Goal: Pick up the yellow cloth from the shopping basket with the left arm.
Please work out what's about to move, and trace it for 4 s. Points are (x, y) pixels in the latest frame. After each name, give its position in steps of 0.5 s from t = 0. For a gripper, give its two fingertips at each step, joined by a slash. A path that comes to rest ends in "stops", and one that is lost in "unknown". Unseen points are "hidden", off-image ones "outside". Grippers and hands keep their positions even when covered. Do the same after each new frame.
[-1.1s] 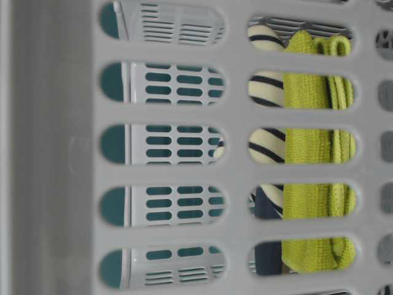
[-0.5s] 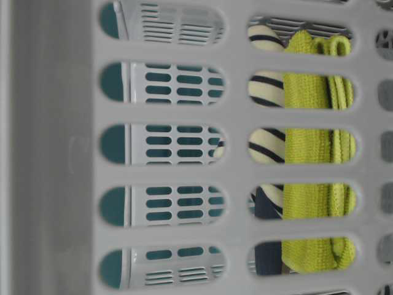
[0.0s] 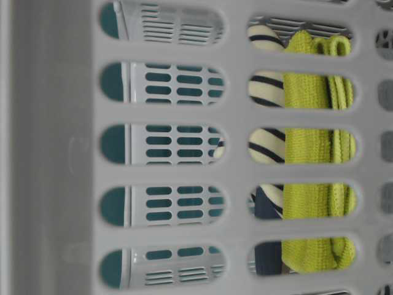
black robot gripper: outside (206, 147)/(210, 169) (346, 157)/(345, 174) (336, 155)/(334, 170) outside outside outside outside outside

